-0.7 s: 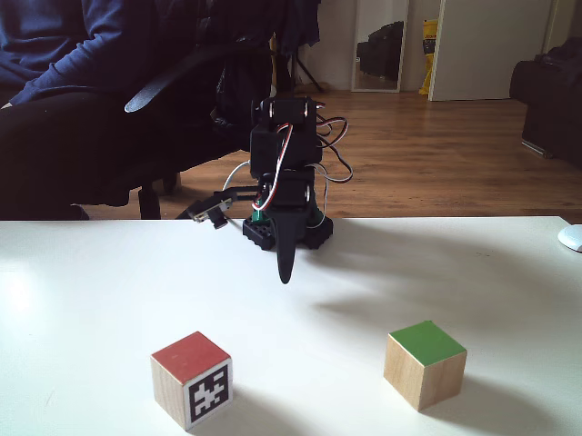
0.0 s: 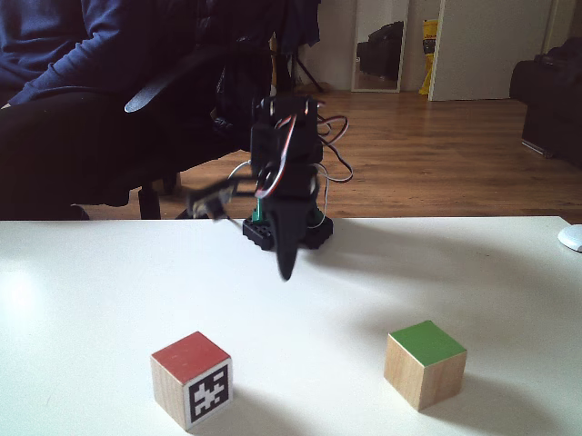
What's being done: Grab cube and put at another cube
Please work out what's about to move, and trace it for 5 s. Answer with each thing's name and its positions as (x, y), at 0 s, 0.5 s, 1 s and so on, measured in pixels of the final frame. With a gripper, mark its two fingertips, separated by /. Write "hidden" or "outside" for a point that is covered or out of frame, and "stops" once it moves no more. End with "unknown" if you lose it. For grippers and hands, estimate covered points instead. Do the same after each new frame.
green-topped wooden cube: (426, 364) (426, 364) (426, 364) (426, 364) (426, 364) (426, 364) (424, 358) (358, 291) (226, 265) (171, 288) (177, 312)
black robot gripper: (286, 280)/(286, 272) (342, 279)/(321, 272) (398, 279)/(356, 272) (432, 306)/(380, 292) (451, 352)/(396, 326) (454, 384)/(403, 350) (447, 384)/(405, 349) (373, 307)/(347, 288) (226, 279)/(229, 266) (165, 305)/(181, 289) (171, 333)/(186, 313)

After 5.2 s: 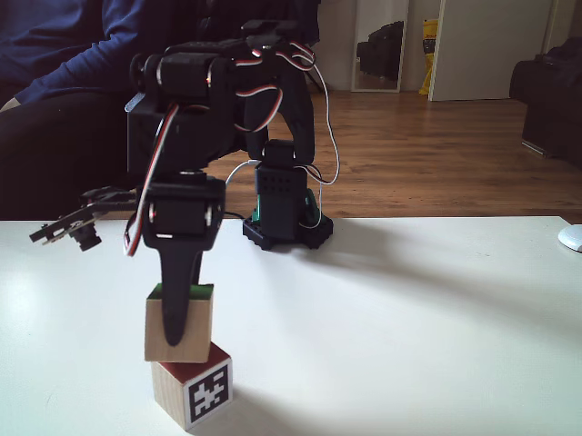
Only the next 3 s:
green-topped wooden cube: (179, 322) (188, 331) stops
black robot gripper: (173, 345)/(188, 323) (188, 351)/(201, 319) (235, 321)/(241, 300) (281, 291)/(282, 281) (290, 285)/(290, 277) stops

